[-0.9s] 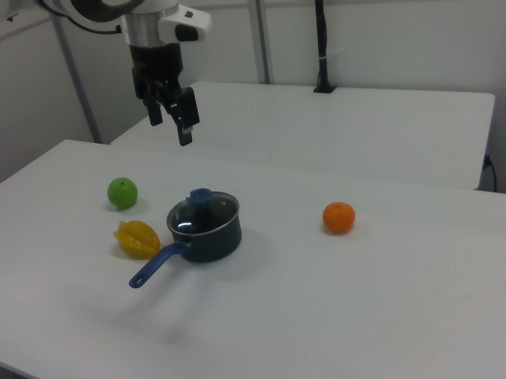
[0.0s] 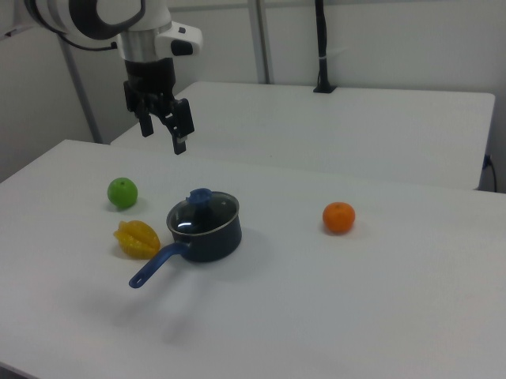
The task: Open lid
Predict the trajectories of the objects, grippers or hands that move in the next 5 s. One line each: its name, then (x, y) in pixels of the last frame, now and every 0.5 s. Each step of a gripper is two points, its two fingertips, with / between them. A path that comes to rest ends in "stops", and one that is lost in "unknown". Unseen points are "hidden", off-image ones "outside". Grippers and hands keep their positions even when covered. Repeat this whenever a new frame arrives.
glass lid with blue knob: (202, 212) (202, 212) (202, 212) (203, 212) (204, 212) (206, 212) (224, 209) (243, 206) (294, 241) (316, 276) (318, 289)
gripper: (179, 151)/(149, 136) (190, 159)/(157, 147) (222, 171)/(187, 165) (216, 180)/(183, 177) (215, 197)/(183, 196) (211, 201)/(189, 200) (209, 200)/(187, 199) (235, 187)/(213, 186) (304, 230)/(280, 223) (330, 272)/(306, 263) (326, 280)/(303, 270)

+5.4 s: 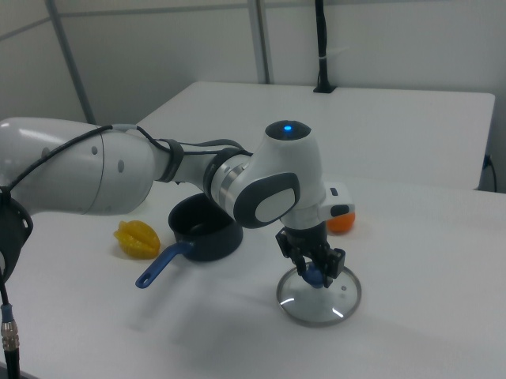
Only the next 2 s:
gripper: (325, 284)/(302, 274) (328, 283)/(297, 270) (327, 264)/(291, 249) (254, 211)/(223, 197) (196, 194)/(166, 182)

